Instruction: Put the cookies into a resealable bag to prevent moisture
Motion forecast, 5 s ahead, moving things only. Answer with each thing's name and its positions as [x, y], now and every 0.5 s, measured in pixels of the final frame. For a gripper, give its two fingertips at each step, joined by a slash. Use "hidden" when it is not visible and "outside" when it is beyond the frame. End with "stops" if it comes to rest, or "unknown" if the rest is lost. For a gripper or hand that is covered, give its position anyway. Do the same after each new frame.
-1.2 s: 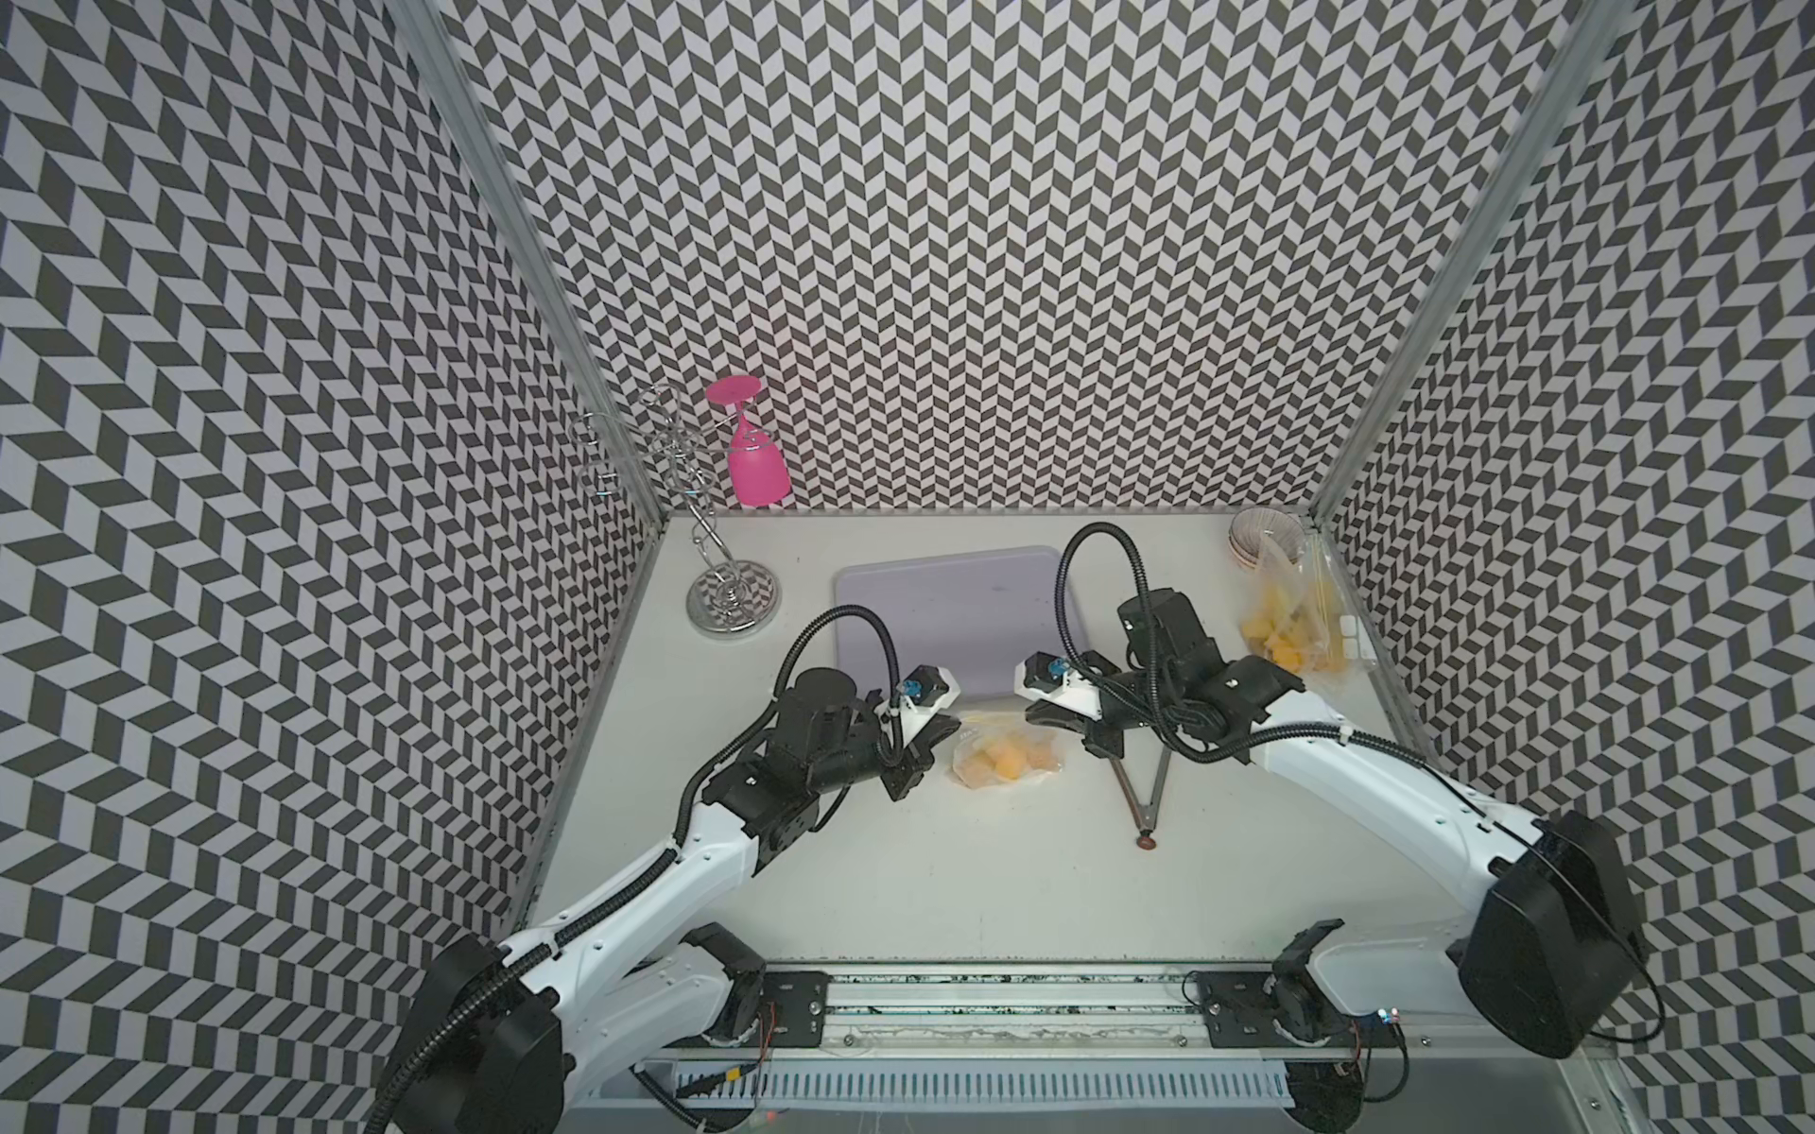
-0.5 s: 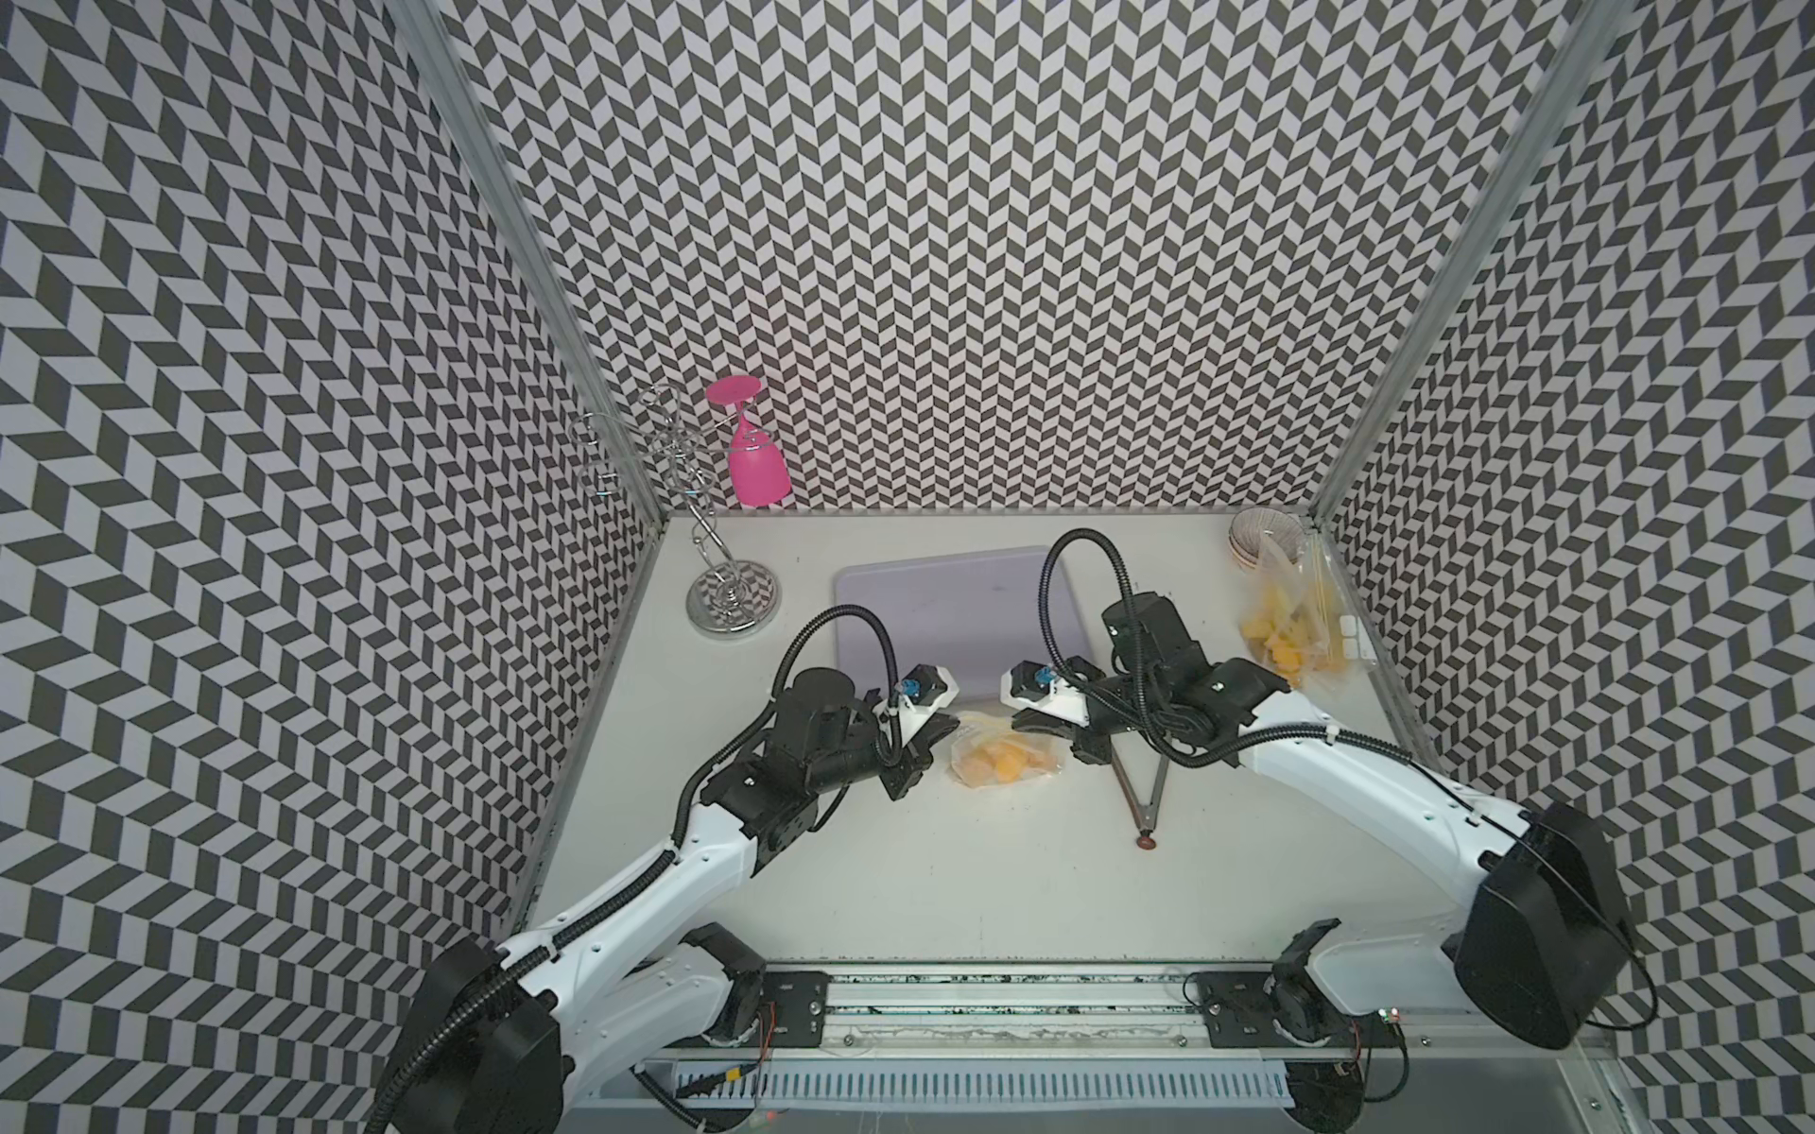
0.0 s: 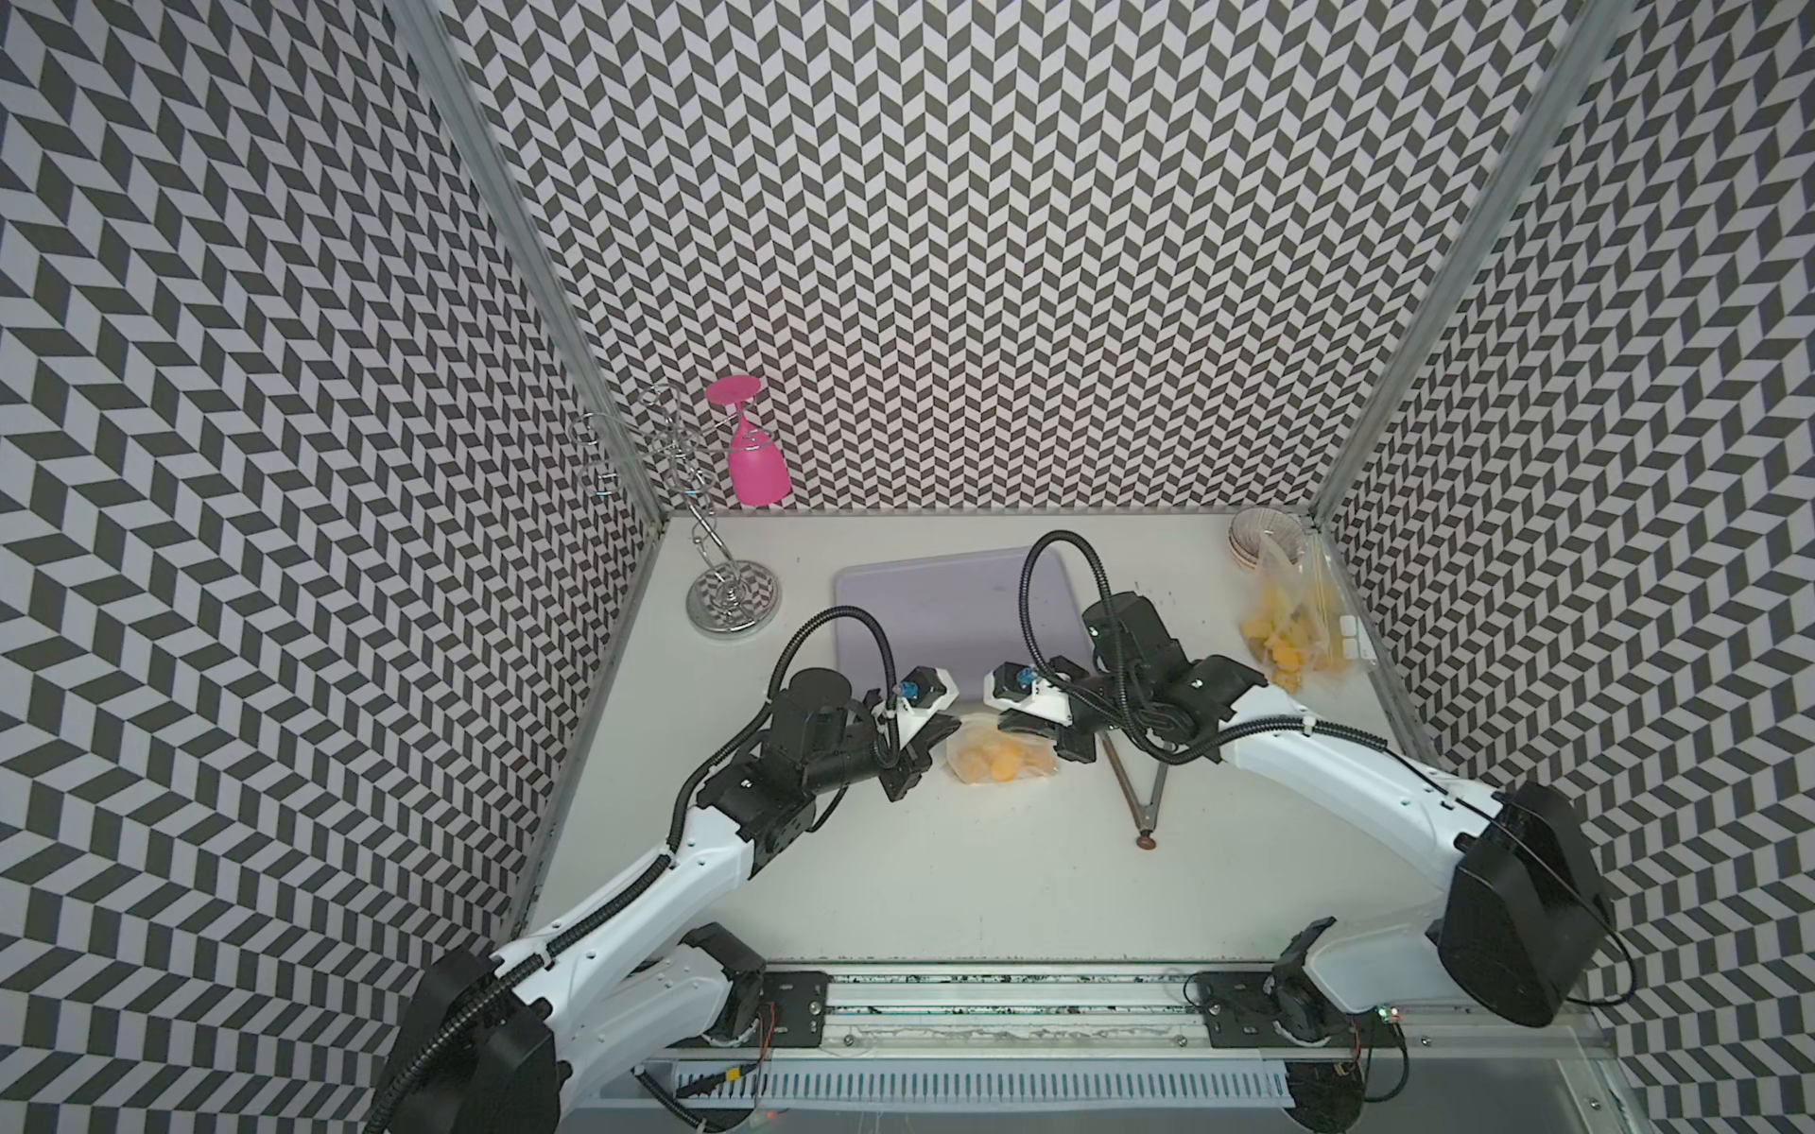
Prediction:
clear resealable bag of cookies: [998, 751] [993, 754] [994, 754] [996, 753] [997, 750] [993, 743] [1039, 675] [1174, 573] [1245, 617] [1235, 614] [1231, 612]
robot's left gripper: [959, 724]/[960, 725] [959, 723]/[959, 724] [958, 723]/[959, 724] [956, 719]/[957, 720] [953, 717]/[953, 718] [954, 715]/[954, 716] [902, 614]/[964, 660] [832, 605]/[903, 615] [774, 623]/[846, 613] [721, 665]/[788, 632] [692, 701]/[762, 667]
robot's right gripper: [999, 730]/[999, 723] [980, 731]/[980, 728] [974, 736]/[973, 722] [1002, 715]/[1002, 712] [1053, 711]/[1054, 705] [1041, 725]/[1047, 694] [1054, 628]/[1055, 626] [1221, 527]/[1223, 527] [1267, 563]/[1280, 562] [1242, 611]/[1319, 613] [1211, 710]/[1280, 714]

